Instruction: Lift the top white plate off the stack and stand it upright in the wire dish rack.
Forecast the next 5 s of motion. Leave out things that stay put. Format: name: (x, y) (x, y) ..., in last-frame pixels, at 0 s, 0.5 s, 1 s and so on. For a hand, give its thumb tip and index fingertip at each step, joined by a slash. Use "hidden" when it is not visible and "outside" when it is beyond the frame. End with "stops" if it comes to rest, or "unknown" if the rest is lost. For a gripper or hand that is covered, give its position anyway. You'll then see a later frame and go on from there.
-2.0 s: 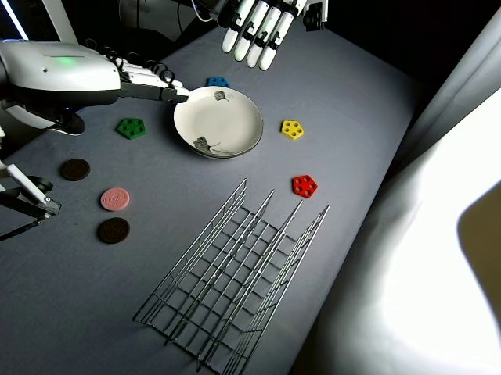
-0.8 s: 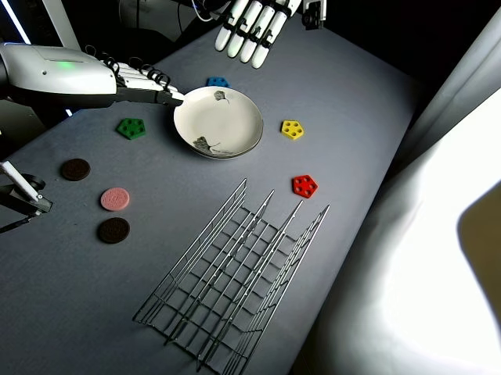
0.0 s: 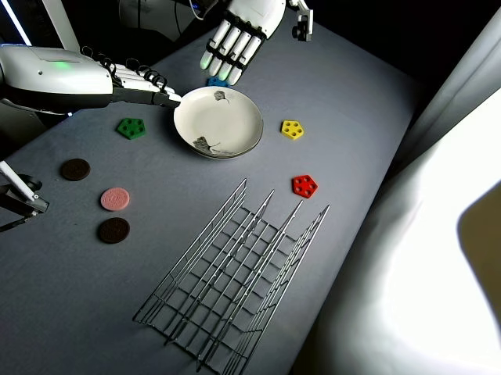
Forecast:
white plate with leaf pattern: (218, 121) (218, 121) (218, 121) (218, 121) (218, 121) (219, 123) (215, 124) (211, 126) stops
left robot hand: (66, 105)/(172, 91) (72, 108)/(175, 102) (80, 117)/(175, 113) (88, 131)/(186, 122) (92, 141)/(189, 123) (98, 142)/(189, 123) (119, 152)/(202, 121) (141, 162)/(214, 118) (157, 170)/(218, 123) (164, 166)/(218, 128) (168, 159)/(217, 133)
right robot hand: (219, 23)/(204, 67) (204, 34)/(202, 82) (207, 45)/(206, 94) (217, 53)/(218, 102) (221, 59)/(221, 106) (219, 62)/(220, 109) (208, 68)/(212, 112) (196, 73)/(204, 116) stops

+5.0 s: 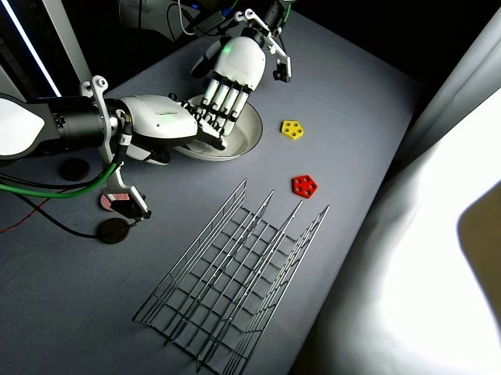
white plate with leaf pattern: (211, 127) (208, 126) (205, 126) (203, 126) (202, 127) (200, 127) (209, 124) (217, 118) (224, 108) (231, 97) (240, 96)
left robot hand: (168, 159)/(217, 133) (172, 153)/(206, 132) (174, 148)/(201, 124) (175, 145)/(200, 118) (176, 141)/(200, 113) (178, 137)/(200, 108) (186, 132)/(209, 105) (193, 123)/(218, 99) (199, 110)/(225, 89) (206, 96)/(233, 78) (215, 93)/(243, 76)
right robot hand: (193, 76)/(200, 116) (195, 74)/(200, 115) (212, 71)/(225, 117) (226, 67)/(246, 115) (234, 62)/(260, 108) (243, 57)/(274, 102) stops

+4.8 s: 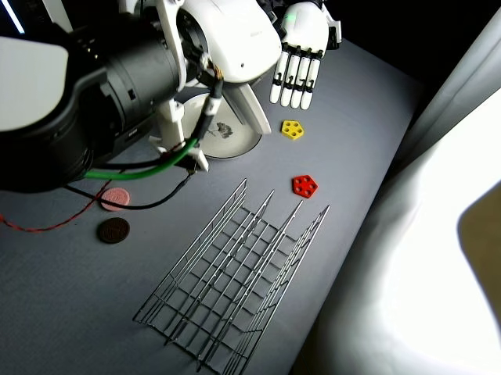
white plate with leaf pattern: (236, 91) (247, 105) (261, 119) (271, 128) hidden hidden (297, 143) (276, 127) (261, 125) (254, 145) (248, 160)
left robot hand: (210, 87)/(237, 72) (224, 101)/(253, 83) (237, 116)/(269, 96) (248, 127)/(283, 108) (257, 135)/(294, 119) (264, 149)/(303, 139) (267, 159)/(308, 153) (248, 146)/(289, 139) (231, 141)/(276, 133) (225, 152)/(265, 144) (218, 162)/(256, 157)

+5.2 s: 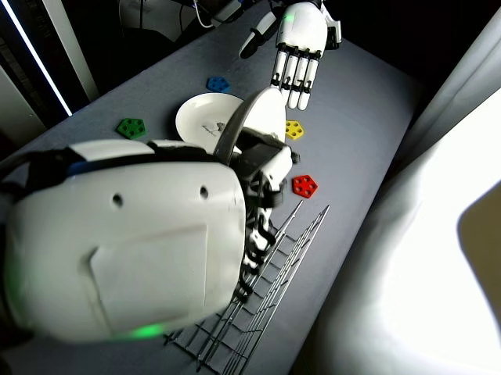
white plate with leaf pattern: (247, 166) (254, 185) (258, 206) (261, 227) (261, 242) (252, 263) (242, 270) (246, 273) (250, 275) (253, 276) (256, 280)
wire dish rack: (233, 280) (233, 280) (233, 280) (233, 280) (233, 280) (233, 280) (231, 279) (236, 283) (240, 287) (242, 288) (247, 291)
left robot hand: (215, 166)/(252, 162) (219, 184)/(254, 180) (224, 202)/(263, 195) (229, 220)/(272, 209) (234, 233)/(276, 226) (223, 257)/(264, 253) (211, 262)/(250, 260) (228, 247)/(288, 282) (239, 234)/(319, 301) (228, 218)/(316, 295) (240, 205)/(338, 290)
right robot hand: (242, 57)/(272, 102) (242, 57)/(272, 102) (243, 58)/(271, 102) (243, 59)/(271, 102) (243, 58)/(271, 102) (241, 56)/(271, 101) (240, 55)/(270, 100) (240, 55)/(270, 100) (239, 54)/(268, 100) (241, 48)/(270, 94) (241, 46)/(265, 90)

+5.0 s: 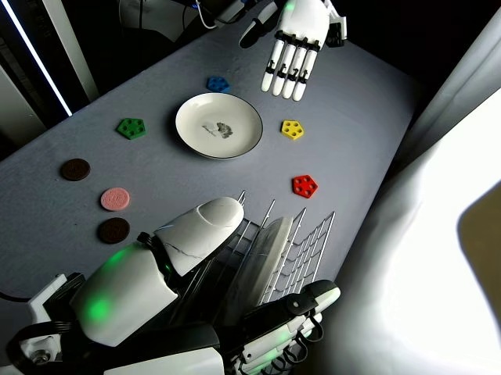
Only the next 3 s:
left robot hand: (240, 205)/(338, 290) (238, 181)/(349, 269) (235, 158)/(359, 248) (233, 134)/(369, 227) (221, 128)/(328, 172) (210, 121)/(287, 117) (204, 117)/(262, 84)

